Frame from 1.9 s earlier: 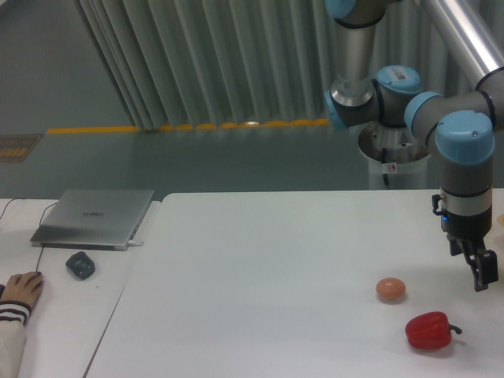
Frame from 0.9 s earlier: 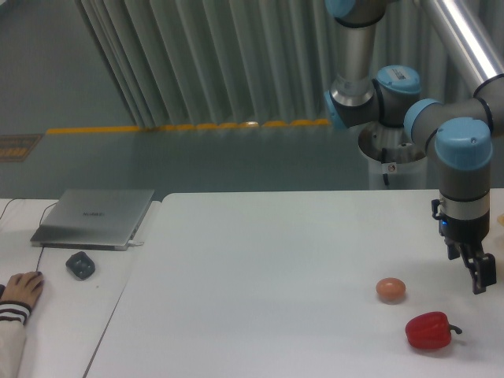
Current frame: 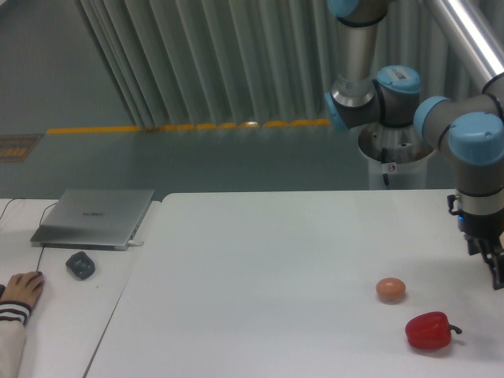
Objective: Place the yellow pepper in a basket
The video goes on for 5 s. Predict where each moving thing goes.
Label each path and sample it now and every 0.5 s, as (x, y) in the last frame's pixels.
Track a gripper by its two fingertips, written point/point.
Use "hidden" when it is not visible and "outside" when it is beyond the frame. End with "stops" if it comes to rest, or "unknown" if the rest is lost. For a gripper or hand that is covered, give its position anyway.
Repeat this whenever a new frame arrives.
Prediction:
gripper: (498, 286)/(473, 254) outside outside outside outside outside outside outside stops

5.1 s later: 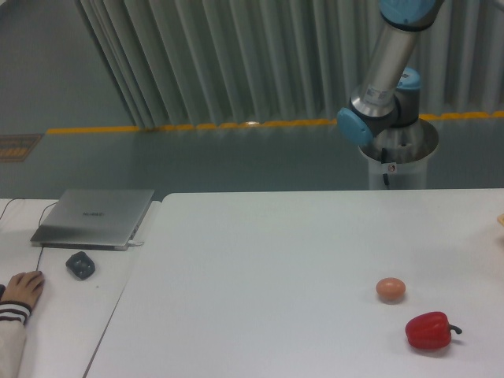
yellow bell pepper: hidden hidden hidden hidden hidden hidden hidden hidden (495, 242) (469, 265) (458, 282)
gripper: outside outside outside outside outside outside outside outside outside/(499, 228) (475, 264)/(462, 253) (468, 282)/(456, 272)

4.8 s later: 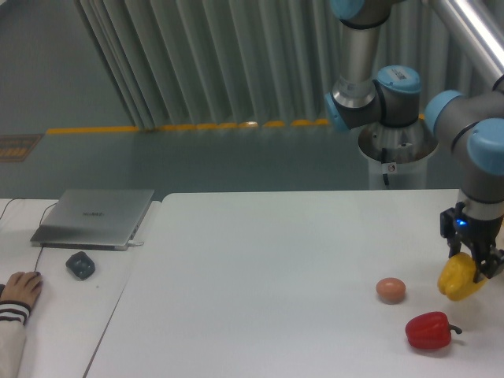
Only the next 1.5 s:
yellow bell pepper: (461, 277) (454, 287) (457, 291) (458, 291)
gripper: (472, 272)/(460, 261) (464, 287)/(452, 276) (476, 294)/(444, 264) (481, 291)/(448, 261)

